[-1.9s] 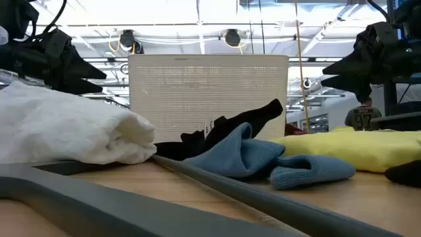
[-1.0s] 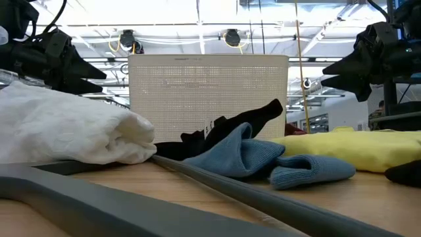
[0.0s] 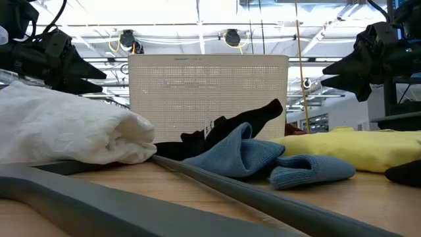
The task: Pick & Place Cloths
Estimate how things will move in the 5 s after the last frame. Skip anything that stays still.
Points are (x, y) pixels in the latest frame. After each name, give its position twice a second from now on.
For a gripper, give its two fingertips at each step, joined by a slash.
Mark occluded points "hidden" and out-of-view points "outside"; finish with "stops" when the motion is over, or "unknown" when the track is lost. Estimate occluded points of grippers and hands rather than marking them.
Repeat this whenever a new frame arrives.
robot's left gripper: (104, 90)/(107, 77) (104, 90)/(107, 77) (105, 87)/(107, 77) (106, 50)/(108, 32) (92, 41)/(97, 29) (85, 48)/(93, 39) (85, 48)/(93, 38) stops
robot's right gripper: (327, 74)/(326, 84) (325, 22)/(323, 37) (331, 7)/(327, 22) (332, 3)/(327, 20) outside (341, 11)/(332, 29) (377, 61)/(375, 65) (399, 92)/(391, 92) (392, 127)/(392, 119) (386, 138)/(400, 126) (382, 152)/(404, 139)

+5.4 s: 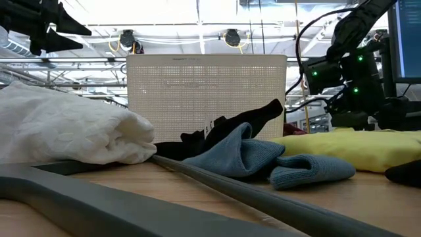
grey sock: hidden hidden hidden hidden hidden hidden hidden (352, 66) (299, 42) (246, 17) (225, 16)
robot's left gripper: (85, 47)/(93, 34) (85, 47)/(93, 34) (85, 47)/(93, 34) (85, 47)/(93, 34) (85, 47)/(93, 31) (86, 46)/(93, 28) (85, 28)/(90, 7) (87, 13)/outside (126, 4)/outside outside outside
robot's right gripper: (380, 150)/(402, 136) (382, 153)/(405, 138) (386, 158)/(413, 145) (383, 158)/(411, 146) (415, 166)/outside outside (391, 108)/(392, 108) (327, 33)/(327, 33) outside outside outside

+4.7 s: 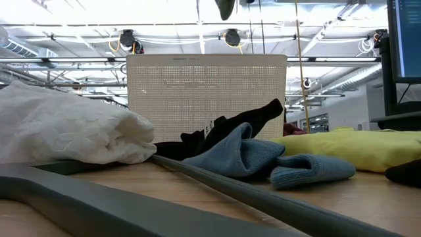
grey sock: (225, 7) (223, 19) (217, 19) (218, 21) (218, 21) (218, 21) (219, 20) hidden hidden hidden hidden

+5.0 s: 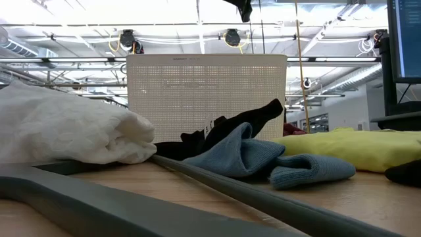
robot's left gripper: outside outside outside outside outside outside (152, 15)/outside (145, 49)/(148, 25) (140, 57)/(142, 36) stops
robot's right gripper: outside outside outside outside outside outside/(240, 1) outside outside outside/(346, 22) outside outside

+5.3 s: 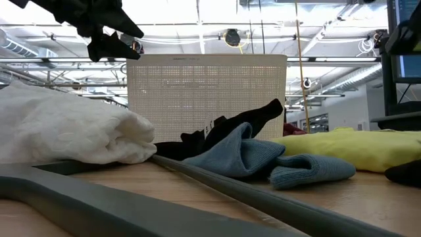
black sock: (406, 174) (405, 171) (404, 167) (404, 167) (407, 170) (409, 173) (407, 163) (402, 165) (383, 136) (318, 97) (243, 53)
robot's left gripper: (141, 56)/(143, 35) (141, 56)/(143, 35) (141, 56)/(143, 35) (141, 56)/(143, 35) (141, 56)/(143, 35) (141, 56)/(143, 35) (141, 56)/(143, 35) (143, 52)/(146, 29) (152, 33)/(154, 5) (157, 16)/outside outside

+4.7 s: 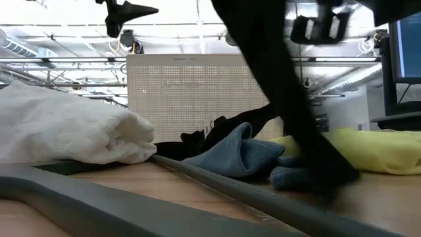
black sock: (282, 86) (218, 32) (215, 24) (206, 13) (241, 16) (211, 19) (214, 20) (189, 14) hidden hidden hidden
robot's left gripper: (159, 7)/outside outside outside outside outside outside outside outside outside outside outside

